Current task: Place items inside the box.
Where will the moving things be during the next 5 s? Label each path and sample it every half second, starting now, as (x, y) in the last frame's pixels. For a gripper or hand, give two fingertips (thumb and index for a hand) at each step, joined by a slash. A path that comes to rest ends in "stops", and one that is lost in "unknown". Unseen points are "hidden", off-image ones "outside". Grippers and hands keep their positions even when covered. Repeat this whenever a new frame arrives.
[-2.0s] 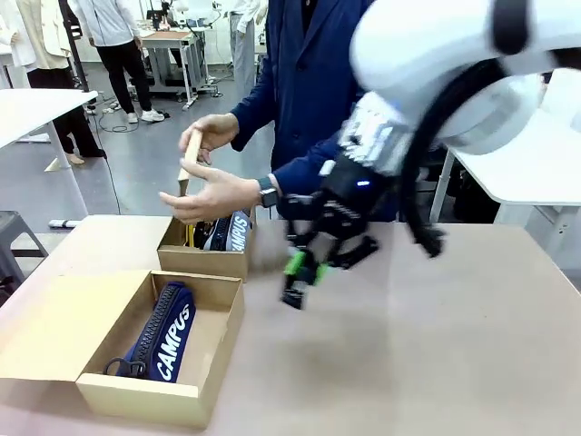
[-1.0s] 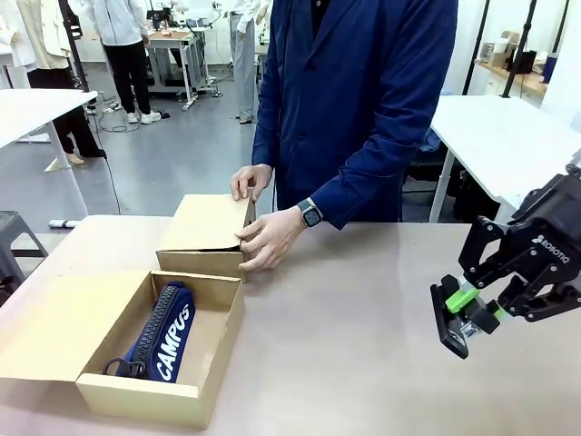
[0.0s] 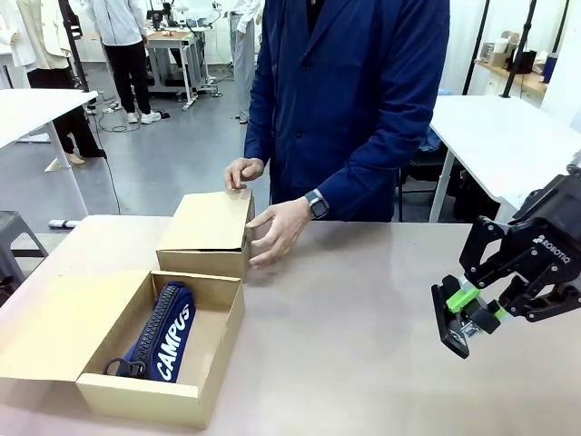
black stapler: (460, 316) (381, 306) (301, 297) (231, 304) (196, 329) (195, 342) (197, 360) stops
hand on the left: (245, 173)/(240, 188) outside outside outside outside outside outside outside outside (291, 235)/(283, 251) (281, 236)/(273, 251)
hand on the right: (247, 225)/(251, 243) outside outside outside (372, 235)/(379, 250) (370, 233)/(377, 249) (372, 233)/(379, 248) outside outside (404, 239)/(409, 254) (397, 240)/(402, 255)
robot's right gripper: (472, 325)/(451, 308) (472, 325)/(452, 308) (361, 295)/(343, 282) (228, 296)/(209, 288) (201, 335)/(182, 329) (208, 327)/(176, 316) (219, 322)/(166, 301) (289, 293)/(238, 269) (503, 271)/(458, 219) outside outside

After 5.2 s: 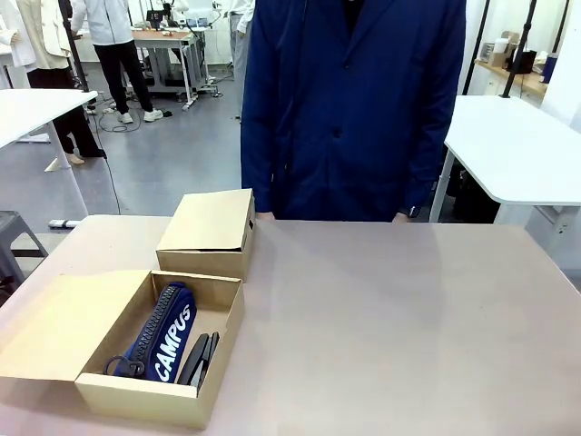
robot's left gripper: outside outside (46, 153)/(55, 195) (37, 188)/(51, 191) (3, 280)/(14, 245) (10, 272)/(26, 238) outside outside outside outside outside

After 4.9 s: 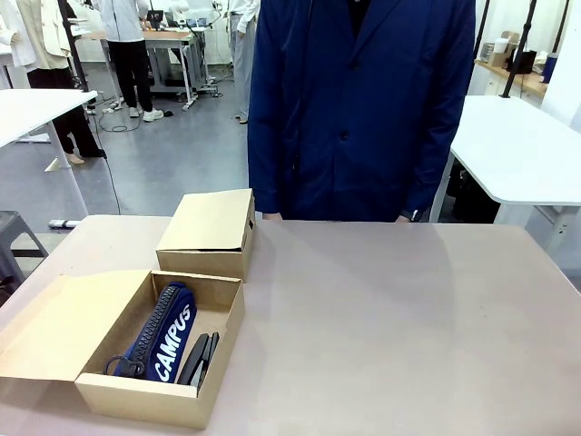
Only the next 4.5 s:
cardboard box with hinged lid: (129, 345) (129, 345) (127, 342) (126, 338) (124, 330) (148, 335) (163, 347) stops
hand on the left: (282, 237)/(273, 252) (281, 236)/(272, 251) (283, 236)/(274, 251) (284, 236)/(275, 251) (286, 236)/(277, 251) (290, 236)/(282, 250) (293, 235)/(285, 250) (295, 236)/(286, 250) stops
hand on the right: (393, 242)/(398, 256) (393, 241)/(398, 255) (394, 239)/(399, 254) (395, 238)/(400, 253) (397, 237)/(401, 253) (402, 238)/(407, 253) (405, 239)/(410, 255) (408, 240)/(413, 256) stops
robot's left gripper: outside outside/(18, 337) (15, 380)/(40, 338) (40, 367)/(60, 326) (60, 305)/(68, 268) (112, 284)/(126, 248) (166, 314)/(184, 277) (166, 329)/(187, 291) (122, 271)/(128, 253) (78, 255)/(83, 263)

